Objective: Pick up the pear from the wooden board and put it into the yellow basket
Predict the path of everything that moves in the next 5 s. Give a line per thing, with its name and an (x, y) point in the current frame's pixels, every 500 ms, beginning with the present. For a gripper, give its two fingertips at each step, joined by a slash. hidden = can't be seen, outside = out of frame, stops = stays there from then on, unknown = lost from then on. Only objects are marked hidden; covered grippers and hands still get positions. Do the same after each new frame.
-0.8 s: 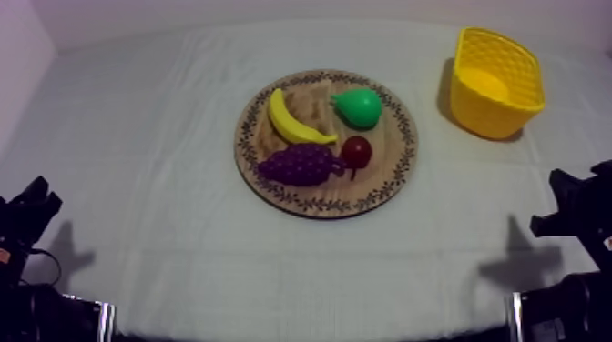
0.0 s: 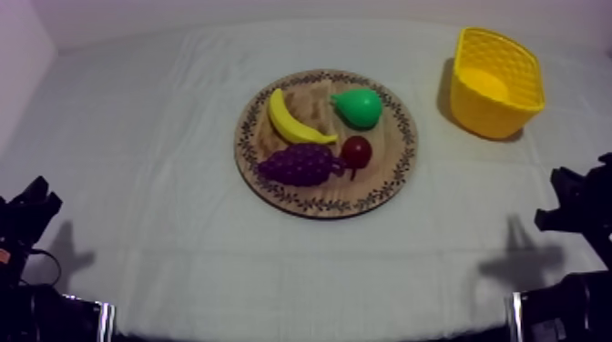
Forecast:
green toy pear: (359, 108) (359, 108) (359, 108) (359, 108) (359, 108) (359, 108) (359, 108) (359, 108) (359, 108) (410, 64) (473, 41)
robot's right gripper: (558, 173)/(564, 172) (591, 68)/(597, 67) outside (392, 44)/(397, 39) (365, 92)/(371, 86) (349, 104)/(390, 65) (348, 109)/(387, 72) (342, 119)/(378, 85) (341, 126)/(367, 99) (369, 103)/(399, 77) (464, 37)/(498, 25)

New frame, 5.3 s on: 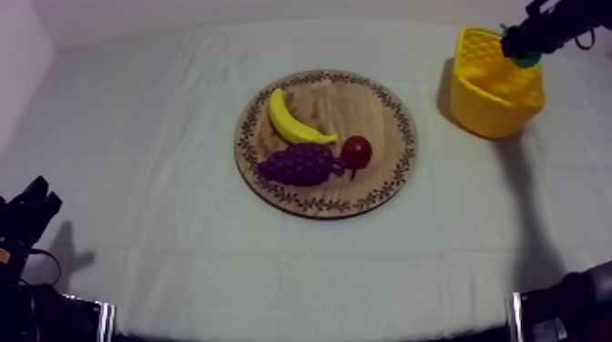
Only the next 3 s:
green toy pear: (521, 47) (509, 82) (504, 81) (499, 80) (494, 79) stops
robot's right gripper: (499, 56)/(533, 50) (485, 83)/(519, 77) (511, 75)/(522, 74) (555, 101)/(556, 101) (552, 150)/(554, 150) (548, 177)/(548, 177) (548, 177)/(548, 177)

